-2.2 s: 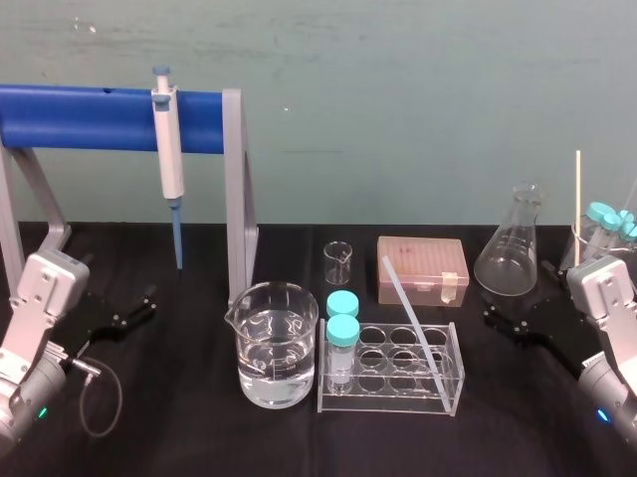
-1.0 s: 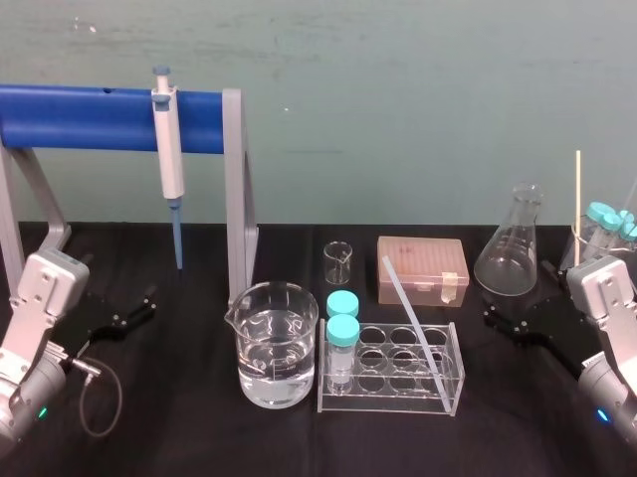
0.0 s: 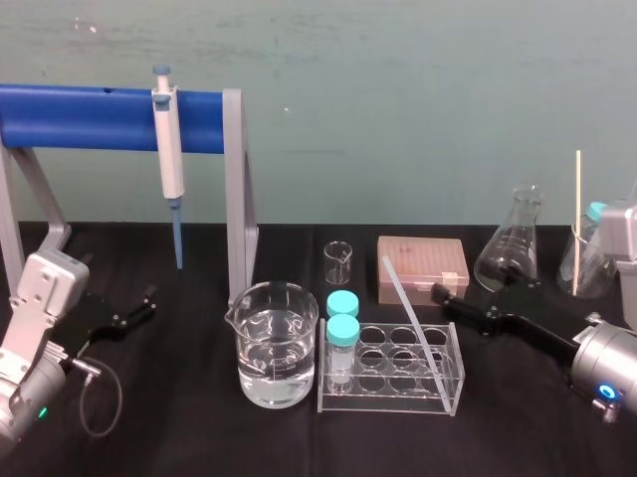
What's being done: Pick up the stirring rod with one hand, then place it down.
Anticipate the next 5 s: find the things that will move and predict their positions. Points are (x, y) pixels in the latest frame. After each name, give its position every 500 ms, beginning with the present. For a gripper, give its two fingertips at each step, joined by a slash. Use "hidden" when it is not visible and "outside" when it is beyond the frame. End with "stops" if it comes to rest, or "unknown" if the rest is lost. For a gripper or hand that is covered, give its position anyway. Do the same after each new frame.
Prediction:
translucent white stirring rod: (417, 334) (417, 334) (417, 334) (417, 334) (420, 328) (432, 296) (443, 264) (454, 237) (464, 217) (475, 197) (476, 196)
robot's right gripper: (432, 293)/(475, 270) (389, 320)/(427, 287) (375, 321)/(413, 287) (381, 315)/(408, 291) (393, 307)/(402, 299) (398, 300)/(402, 297) (414, 267)/(418, 264) (469, 168)/(473, 165) (478, 156)/(483, 153) (470, 166)/(475, 163) (466, 171)/(471, 168)

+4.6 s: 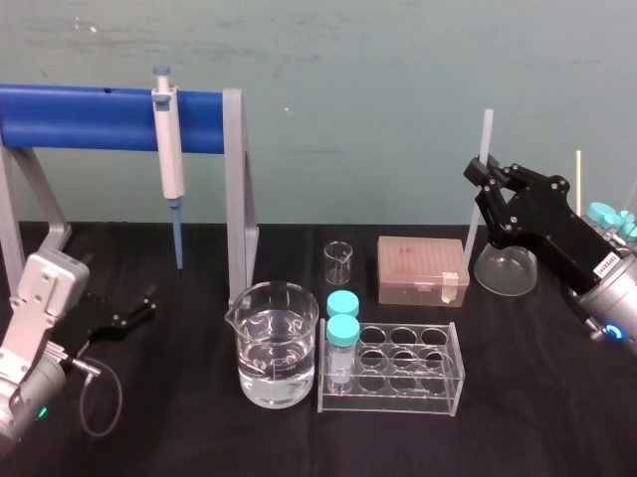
translucent white stirring rod: (477, 193) (476, 197) (474, 200) (473, 202) (471, 205) (463, 247) (456, 280) (444, 297) (432, 311) (431, 318) (430, 323)
robot's right gripper: (469, 167)/(474, 164) (466, 173)/(470, 169) (467, 174)/(471, 171) (464, 175)/(468, 172) (462, 178)/(467, 174) (455, 217)/(458, 213) (447, 260)/(450, 256) (425, 273)/(427, 269) (416, 287)/(419, 283) (417, 298)/(420, 295) (419, 299)/(421, 296)

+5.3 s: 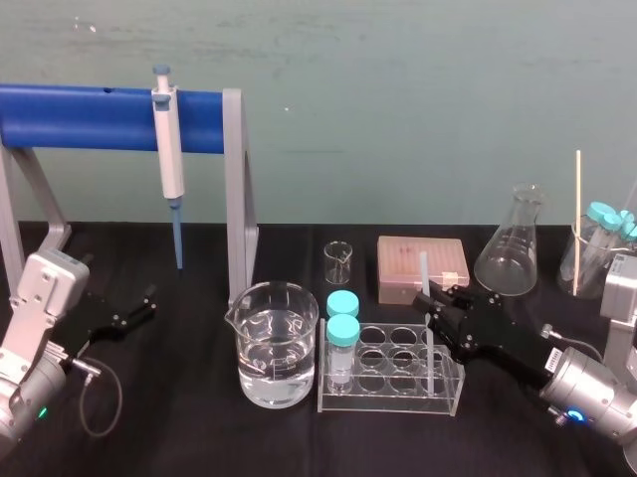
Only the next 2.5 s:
translucent white stirring rod: (428, 323) (417, 335) stops
robot's right gripper: (415, 300)/(421, 292) (405, 308)/(425, 282) (421, 280)/(459, 249) (489, 268)/(543, 259) (488, 275)/(542, 267) (488, 273)/(542, 266)

